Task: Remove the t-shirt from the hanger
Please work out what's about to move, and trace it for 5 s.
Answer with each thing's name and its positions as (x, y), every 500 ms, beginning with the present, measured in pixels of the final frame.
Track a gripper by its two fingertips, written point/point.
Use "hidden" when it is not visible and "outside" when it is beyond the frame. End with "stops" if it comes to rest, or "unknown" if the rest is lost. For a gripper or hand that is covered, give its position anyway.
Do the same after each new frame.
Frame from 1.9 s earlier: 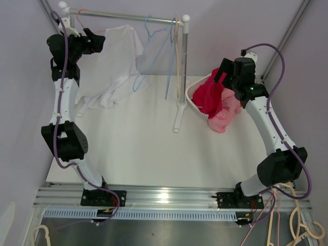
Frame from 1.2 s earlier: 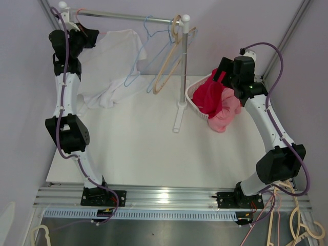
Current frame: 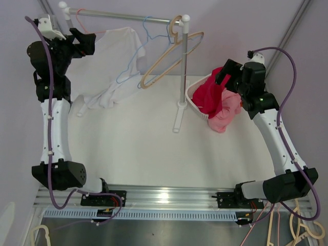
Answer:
white t-shirt: (108, 72) (108, 72) (108, 72) (105, 74) (108, 70) (110, 80) (117, 112) (113, 119) (116, 121) (120, 124) (125, 130)
pink wire hanger: (93, 41) (93, 41) (93, 41) (94, 39) (99, 36) (93, 53) (97, 83) (99, 89) (102, 89) (105, 88) (108, 89)
robot's left gripper: (75, 36)/(94, 34) (76, 25)/(94, 22) (83, 31)/(97, 28) (91, 31)/(91, 31) (99, 27)/(99, 27) (84, 34)/(84, 34) (87, 62)/(87, 62) (90, 69)/(90, 69) (92, 67)/(92, 67) (96, 69)/(96, 69) (97, 68)/(97, 68)
robot's right gripper: (217, 75)/(234, 82) (216, 73)/(234, 80) (213, 71)/(231, 77) (212, 71)/(230, 78) (213, 75)/(231, 81) (204, 81)/(223, 83) (145, 133)/(156, 117) (117, 149)/(124, 131) (130, 156)/(139, 138) (119, 148)/(126, 135) (139, 165)/(139, 165)

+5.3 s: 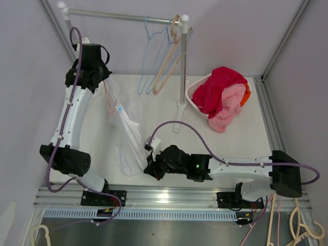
white t-shirt: (127, 133) (131, 142) (132, 141) (146, 155) (187, 122) (212, 99) (219, 101) (219, 100) (221, 99) stops
pink wire hanger: (109, 90) (98, 121) (90, 111) (97, 76) (104, 54) (112, 49) (119, 49) stops
robot's left gripper: (103, 73)/(103, 73) (90, 105)/(90, 105) (86, 86)/(86, 86) (95, 57)/(95, 57) (103, 27)/(103, 27) (116, 28)/(116, 28) (127, 30)/(127, 30) (120, 32)/(130, 32) (109, 29)/(126, 29) (88, 60)/(108, 56) (97, 121)/(114, 123)
robot's right gripper: (144, 171)/(144, 171) (133, 123)/(133, 123) (127, 138)/(141, 129) (140, 142)/(141, 142) (192, 119)/(192, 119) (234, 63)/(235, 63) (222, 114)/(222, 114) (222, 102)/(225, 104) (221, 81)/(232, 86) (224, 79)/(240, 86) (225, 113)/(242, 117)

